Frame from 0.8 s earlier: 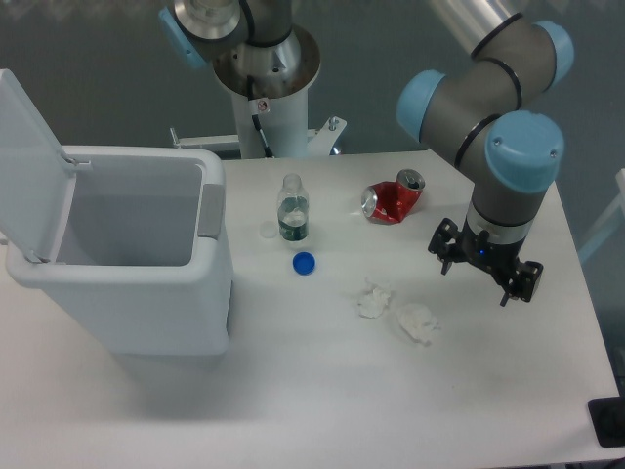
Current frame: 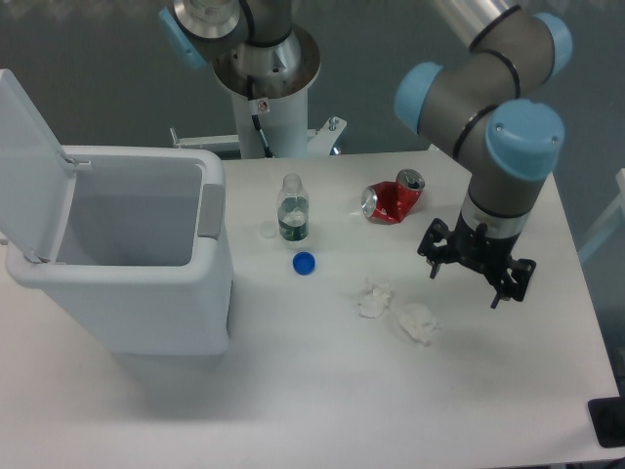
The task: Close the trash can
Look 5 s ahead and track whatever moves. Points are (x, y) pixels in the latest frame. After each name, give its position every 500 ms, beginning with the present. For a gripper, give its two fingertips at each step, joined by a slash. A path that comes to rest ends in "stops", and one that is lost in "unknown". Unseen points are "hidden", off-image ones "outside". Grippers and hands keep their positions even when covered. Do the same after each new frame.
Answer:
white trash can lid: (26, 168) (26, 168) (26, 168) (26, 168) (26, 168) (26, 168) (27, 168) (31, 168) (43, 170) (66, 180) (91, 194)
gripper: (499, 302)/(444, 276) (489, 280)/(432, 257) (415, 254)/(376, 246) (267, 171)/(259, 170) (106, 109)/(101, 107) outside outside (3, 129)/outside (29, 122)/(25, 120) (88, 140)/(83, 139) (155, 171)/(150, 170)

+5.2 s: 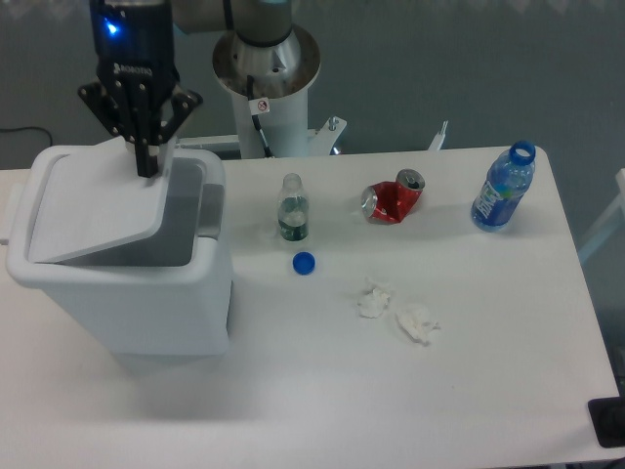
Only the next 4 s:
white trash can lid: (101, 199) (109, 206) (113, 208) stops
gripper: (164, 176)/(160, 176) (183, 200)/(179, 199) (202, 210)/(197, 210) (207, 214)/(202, 213) (208, 218)/(204, 217) (208, 218)/(204, 217) (209, 221)/(204, 221) (216, 213)/(181, 208) (360, 213)/(289, 208)

